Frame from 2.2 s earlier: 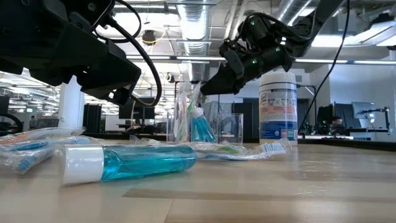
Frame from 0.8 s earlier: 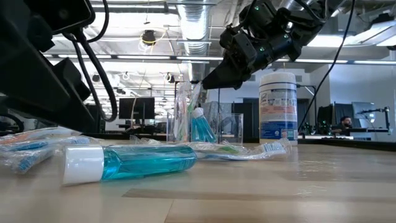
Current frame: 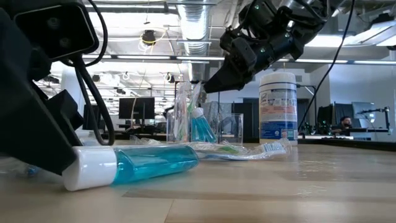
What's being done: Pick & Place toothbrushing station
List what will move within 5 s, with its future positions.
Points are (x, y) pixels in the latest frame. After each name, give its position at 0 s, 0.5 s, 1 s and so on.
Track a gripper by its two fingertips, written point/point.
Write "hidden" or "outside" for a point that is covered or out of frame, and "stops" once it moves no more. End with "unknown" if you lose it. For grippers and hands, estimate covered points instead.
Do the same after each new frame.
blue mouthwash bottle: (130, 165) (163, 157) (163, 157) (167, 157) (188, 155) (200, 154) stops
wrapped green toothbrush: (191, 146) (191, 146) (191, 146) (192, 146) (197, 147) stops
robot's left gripper: (100, 178)/(86, 168) (107, 165)/(103, 162) (103, 162)/(98, 152) (113, 158)/(106, 145) (148, 149)/(149, 143) (144, 153)/(144, 149) (135, 160)/(134, 158) stops
robot's right gripper: (204, 88)/(205, 91) (204, 88)/(205, 91) (204, 88)/(205, 91) (201, 61)/(197, 67) (209, 32)/(201, 42) (191, 79)/(184, 86) (177, 99)/(171, 105) (173, 106)/(168, 110) (166, 136)/(163, 137) (166, 139)/(164, 140) (158, 125)/(154, 127)

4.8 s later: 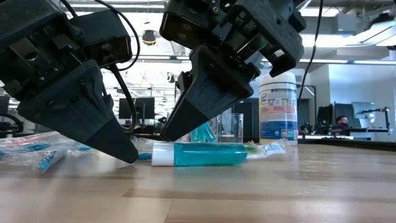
blue mouthwash bottle: (200, 154) (201, 154) (203, 154) (204, 154) (210, 154) (210, 138) (201, 104) (205, 68) (208, 51) (209, 56) (208, 65)
robot's right gripper: (167, 139)/(163, 139) (160, 129)/(156, 131) (161, 133)/(158, 134) (156, 165)/(153, 162) (160, 170)/(157, 167) (158, 156)/(155, 155) (147, 108)/(146, 110) (165, 41)/(165, 45) (177, 29)/(178, 33) (189, 34)/(191, 38) (196, 43)/(197, 46)

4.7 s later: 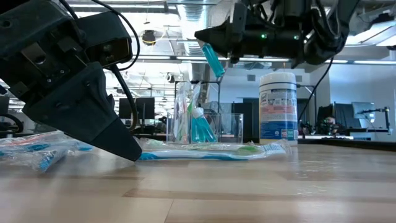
blue mouthwash bottle: (211, 58) (207, 70) (204, 84) (203, 101) (203, 102) (204, 103) (204, 104) (207, 117) (210, 124) stops
robot's right gripper: (195, 36)/(196, 39) (196, 50)/(197, 53) (193, 67)/(194, 70) (191, 83)/(192, 85) (192, 84)/(193, 86) (192, 85)/(194, 87) (192, 86)/(194, 88) (192, 86)/(194, 88) (192, 84)/(193, 87) (188, 80)/(188, 84) (185, 80)/(184, 83)

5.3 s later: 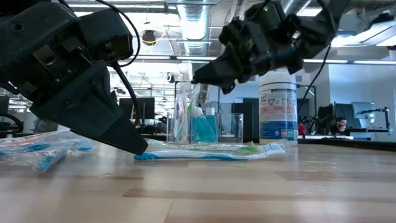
wrapped green toothbrush: (199, 147) (199, 147) (199, 147) (199, 147) (199, 147) (199, 147) (199, 147) (200, 147) (203, 147) (210, 147) (209, 147)
wrapped blue toothbrush: (212, 152) (212, 152) (212, 152) (212, 152) (212, 152) (212, 152) (212, 152) (212, 152) (212, 152) (214, 152) (231, 152)
robot's left gripper: (145, 150)/(145, 148) (148, 148)/(150, 146) (149, 148)/(150, 145) stops
robot's right gripper: (194, 74)/(193, 78) (188, 93)/(188, 97) (177, 117)/(178, 121) (177, 118)/(178, 122) (170, 117)/(172, 120) (167, 120)/(169, 123) (160, 126)/(163, 129) (162, 135)/(165, 137) (157, 139)/(160, 141) (168, 150)/(170, 151) (170, 149)/(170, 149)

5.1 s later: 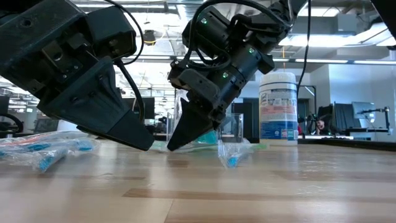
wrapped green toothbrush: (209, 147) (206, 126) (202, 104) (205, 92) (217, 92) (226, 92) (226, 97) (223, 104) (221, 109) stops
robot's left gripper: (151, 146)/(152, 143) (149, 147)/(150, 145) (147, 150)/(148, 147) (148, 149)/(149, 146) (148, 148)/(149, 146) (148, 148)/(150, 145) (148, 148)/(150, 146) (148, 148)/(150, 146) (149, 148)/(150, 145) (149, 147)/(151, 145) (162, 133)/(165, 126)
robot's right gripper: (169, 148)/(169, 148) (170, 115)/(170, 115) (183, 78)/(183, 78) (207, 62)/(207, 62) (220, 55)/(220, 55) (226, 63)/(226, 63) (226, 64)/(226, 64) (223, 86)/(223, 86) (224, 90)/(224, 90) (224, 87)/(224, 87) (234, 89)/(234, 89)

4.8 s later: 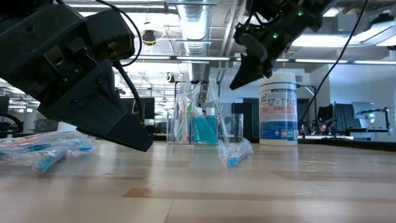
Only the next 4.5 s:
wrapped blue toothbrush: (235, 152) (235, 152) (235, 152) (235, 152) (236, 153) (247, 144) (212, 111) (201, 73) (192, 47) (184, 21)
robot's left gripper: (150, 147)/(151, 144) (189, 115)/(195, 105) (229, 132)/(240, 123) (232, 144)/(244, 136) (229, 161)/(237, 158) (227, 155)/(227, 155) (198, 88)/(198, 88) (188, 35)/(188, 35) (158, 27)/(158, 27) outside
robot's right gripper: (230, 88)/(230, 88) (235, 89)/(235, 89) (233, 87)/(235, 89) (234, 88)/(235, 89) (233, 87)/(235, 89) (234, 88)/(235, 89) (232, 85)/(233, 87) (224, 77)/(226, 79) (206, 48)/(208, 52) (198, 27)/(199, 33)

